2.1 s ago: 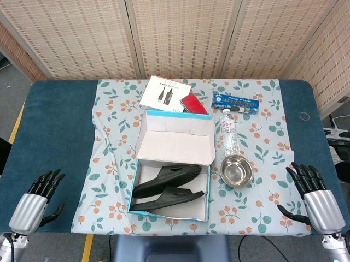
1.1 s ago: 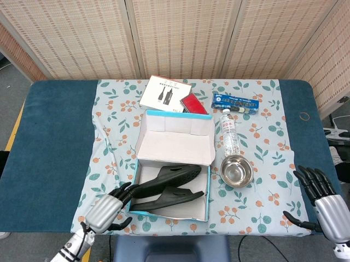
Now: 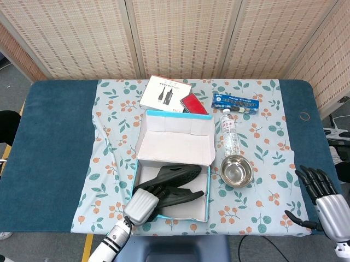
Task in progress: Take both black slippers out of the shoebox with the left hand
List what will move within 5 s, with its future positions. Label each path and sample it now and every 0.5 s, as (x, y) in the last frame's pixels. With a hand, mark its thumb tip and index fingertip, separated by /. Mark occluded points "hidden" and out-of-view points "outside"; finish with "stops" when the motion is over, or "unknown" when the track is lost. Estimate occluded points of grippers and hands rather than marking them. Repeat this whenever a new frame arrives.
black slipper: (169, 199) (170, 199) (170, 200) (171, 202) (174, 202) (180, 196) (171, 186) (163, 172) (114, 138) (70, 131) (70, 147)
black slipper: (168, 180) (168, 179) (168, 180) (168, 181) (171, 181) (179, 180) (171, 179) (170, 183) stops
open blue and white shoebox: (172, 165) (172, 166) (172, 167) (172, 168) (176, 169) (184, 169) (177, 165) (174, 167) stops
left robot hand: (156, 212)/(166, 193) (156, 211)/(165, 194) (156, 211)/(164, 195) (156, 212)/(165, 196) (157, 211)/(167, 194) (161, 205)/(171, 187) (153, 198)/(164, 181) (140, 188)/(151, 168) (94, 156)/(98, 137) (56, 146)/(58, 130) (62, 158)/(63, 138)
right robot hand: (285, 211)/(296, 170) (285, 210)/(295, 170) (285, 210)/(295, 170) (285, 210)/(296, 170) (285, 210)/(296, 170) (285, 210)/(296, 170) (284, 211)/(294, 171) (273, 214)/(278, 174) (279, 219)/(288, 178) (280, 224)/(287, 182) (282, 225)/(291, 183)

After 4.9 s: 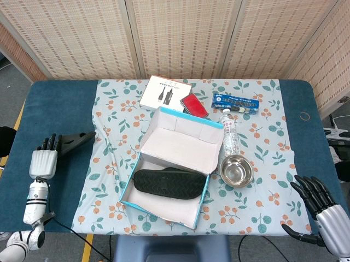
black slipper: (68, 144) (81, 159) (85, 170) stops
black slipper: (170, 183) (170, 183) (170, 183) (170, 183) (170, 183) (169, 183) (169, 183) (168, 185) (167, 191) (166, 188) (165, 185)
left robot hand: (59, 153)/(60, 135) (76, 176)/(74, 148) (74, 186)/(73, 157) (104, 195)/(106, 161) (136, 200)/(144, 165) (148, 194)/(158, 165) (152, 194)/(163, 167) (150, 193)/(165, 166) (148, 197)/(164, 176) (147, 198)/(158, 180) (145, 198)/(156, 178)

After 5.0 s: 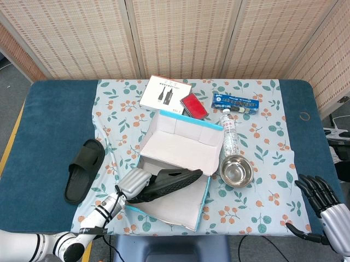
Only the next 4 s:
black slipper: (165, 185) (138, 161) (80, 162) (63, 177) (58, 184) (55, 192) (56, 194) (56, 179) (56, 176)
left robot hand: (145, 198)/(156, 178) (118, 179)/(122, 159) (61, 182)/(66, 162) (48, 198)/(47, 179) (47, 204)/(42, 183) (44, 215)/(38, 179) (49, 221)/(45, 185) (45, 212)/(45, 182) (46, 209)/(42, 178)
right robot hand: (286, 223)/(295, 181) (284, 224)/(293, 182) (284, 225)/(293, 183) (282, 227)/(289, 184) (280, 229)/(285, 186) (280, 230)/(286, 187) stops

